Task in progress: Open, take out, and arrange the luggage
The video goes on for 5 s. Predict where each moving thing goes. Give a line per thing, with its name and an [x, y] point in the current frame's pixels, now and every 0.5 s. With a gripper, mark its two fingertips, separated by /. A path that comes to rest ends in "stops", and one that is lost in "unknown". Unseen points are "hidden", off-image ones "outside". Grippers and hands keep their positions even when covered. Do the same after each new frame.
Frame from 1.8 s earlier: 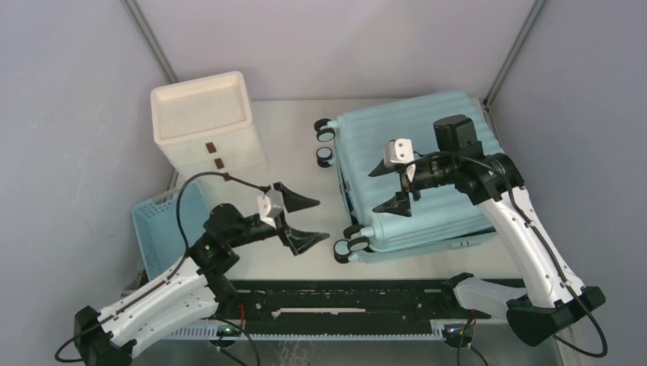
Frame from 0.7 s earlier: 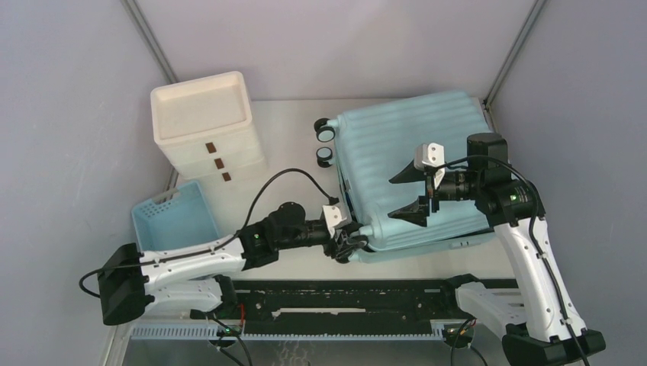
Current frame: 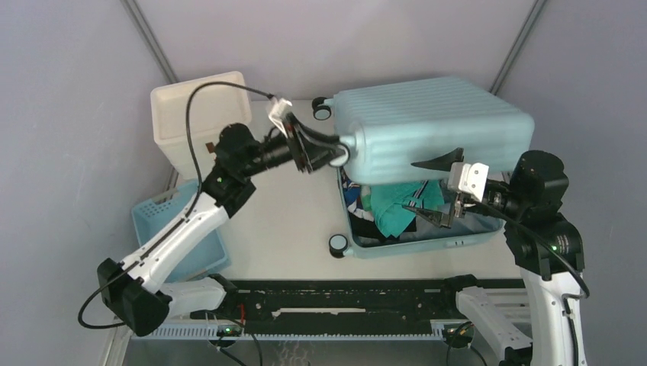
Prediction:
light blue suitcase: [422, 166] [418, 135] [414, 130] [413, 128] [411, 126] [407, 125] stops
robot's left gripper: [337, 141]/[343, 148] [324, 58]/[329, 59] [317, 30]/[323, 29] [316, 27]/[321, 25] [312, 24]/[318, 21] [268, 38]/[286, 28] [282, 91]/[302, 85] [322, 154]/[342, 150] [336, 149]/[336, 149] [339, 134]/[339, 134] [334, 117]/[340, 115]
robot's right gripper: [402, 200]/[411, 163] [413, 149]/[433, 121] [470, 87]/[496, 78] [490, 46]/[506, 42] [493, 26]/[493, 26] [480, 19]/[480, 19] [482, 18]/[482, 18] [482, 17]/[482, 17] [482, 17]/[482, 17] [492, 7]/[492, 7] [494, 4]/[500, 4]

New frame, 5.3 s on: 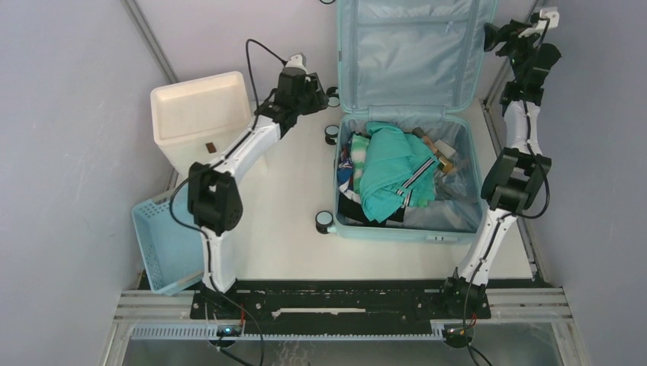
cream drawer cabinet: [207, 129] [207, 129] [207, 129] [221, 127] [247, 123] [262, 119] stops
robot's left gripper: [316, 102]/[328, 99] [255, 106]/[279, 103] [236, 115]/[257, 111] [256, 110]/[258, 109] [287, 107]/[288, 106] [307, 88]/[320, 83] [264, 134]/[275, 129] [271, 141]/[282, 137] [273, 132]/[274, 132] [275, 139]/[277, 138] [269, 138]/[276, 135]
robot's right gripper: [490, 24]/[513, 21] [483, 52]/[511, 38] [427, 134]/[443, 119] [407, 150]/[420, 132] [400, 154]/[412, 135] [399, 154]/[410, 135] [392, 160]/[402, 140] stops

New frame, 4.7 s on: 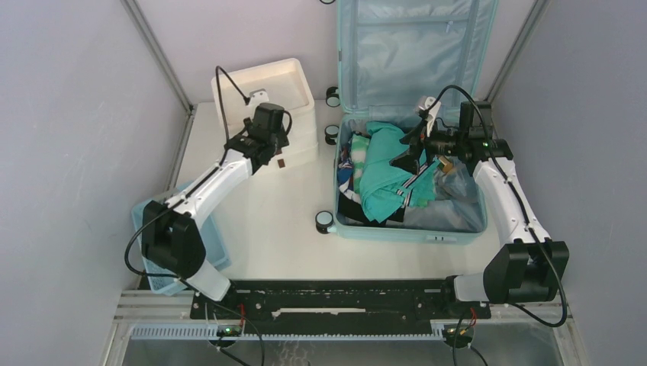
robot's left gripper: [265, 140]/[278, 136] [273, 137]/[273, 137] [278, 146]/[278, 146] [293, 166]/[294, 166] [287, 171]/[303, 172] [267, 138]/[278, 137] [276, 142]/[285, 143] [280, 141]/[289, 141] [281, 141]/[290, 141] [273, 130]/[283, 130] [274, 126]/[289, 124]
robot's right gripper: [391, 161]/[401, 141] [391, 162]/[401, 142] [392, 162]/[402, 142] [392, 162]/[402, 142] [398, 156]/[410, 139] [407, 148]/[423, 137] [401, 153]/[416, 143] [405, 151]/[422, 142] [433, 151]/[446, 147] [439, 165]/[451, 160] [440, 169]/[449, 165]

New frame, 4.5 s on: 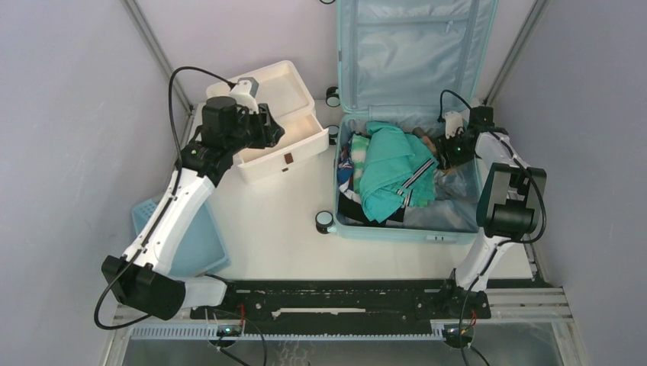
pale green bottle with gold cap: [436, 166] [442, 158] [448, 150] [454, 143] [443, 130] [425, 126] [411, 128] [395, 127] [318, 128] [286, 140] [285, 142]
robot's left gripper: [273, 130]/[283, 130] [275, 125]/[290, 123] [312, 105]/[323, 101] [344, 120]/[359, 125] [374, 101]/[388, 124] [403, 102]/[413, 130] [411, 130]/[413, 142] [393, 129]/[397, 142] [309, 126]/[317, 138] [269, 133]/[279, 147] [267, 123]/[282, 143]
robot's right gripper: [438, 167]/[451, 161] [441, 169]/[450, 165] [459, 153]/[470, 150] [461, 137]/[471, 135] [453, 120]/[462, 116] [435, 120]/[443, 114] [418, 124]/[425, 117] [412, 124]/[424, 110] [420, 121]/[430, 110] [417, 132]/[429, 123] [418, 135]/[430, 126]

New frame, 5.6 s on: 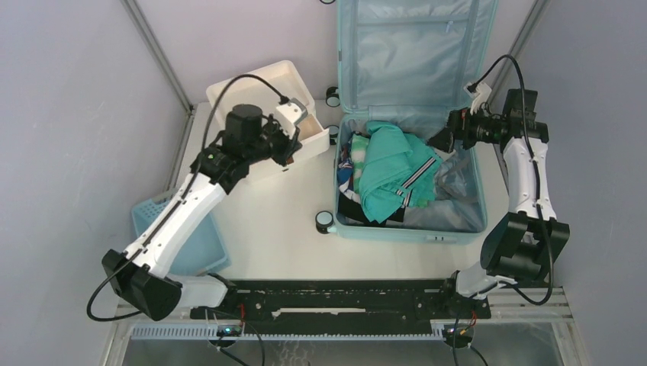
robot's left gripper: [300, 143]/[301, 145] [290, 168]/[292, 169] [266, 142]/[277, 149] [266, 162]/[279, 164] [260, 161]/[274, 156] [269, 153]/[269, 153] [271, 160]/[271, 160] [278, 173]/[278, 173] [278, 182]/[279, 182] [272, 193]/[287, 188] [270, 167]/[290, 162]
robot's right gripper: [427, 142]/[444, 134] [428, 145]/[445, 137] [427, 146]/[444, 139] [424, 150]/[441, 142] [422, 150]/[439, 141] [423, 151]/[440, 143] [429, 147]/[447, 139] [428, 138]/[443, 133] [425, 146]/[436, 144] [424, 154]/[431, 152] [446, 155]/[446, 155]

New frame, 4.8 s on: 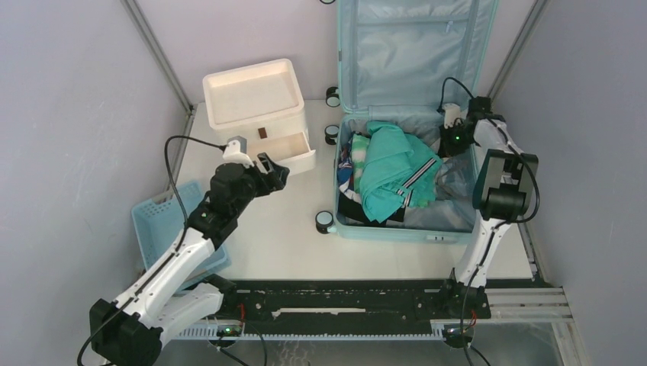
tan bottle with grey cap: hidden hidden hidden [442, 136] [434, 126] [412, 117] [383, 119] hidden hidden hidden hidden
robot's left gripper: [267, 174]/[287, 170] [275, 161]/[295, 158] [276, 158]/[295, 155] [289, 147]/[306, 144] [326, 131]/[335, 123] [359, 115]/[366, 102] [367, 109]/[370, 102] [361, 115]/[364, 111] [295, 135]/[304, 137] [271, 134]/[278, 140] [270, 138]/[279, 148]
robot's right gripper: [440, 156]/[440, 156] [433, 159]/[439, 157] [424, 163]/[432, 158] [435, 159]/[442, 156] [453, 135]/[460, 132] [408, 130]/[411, 129] [382, 131]/[383, 130] [380, 126]/[386, 120] [398, 134]/[409, 125] [401, 141]/[414, 132] [409, 140]/[423, 132]

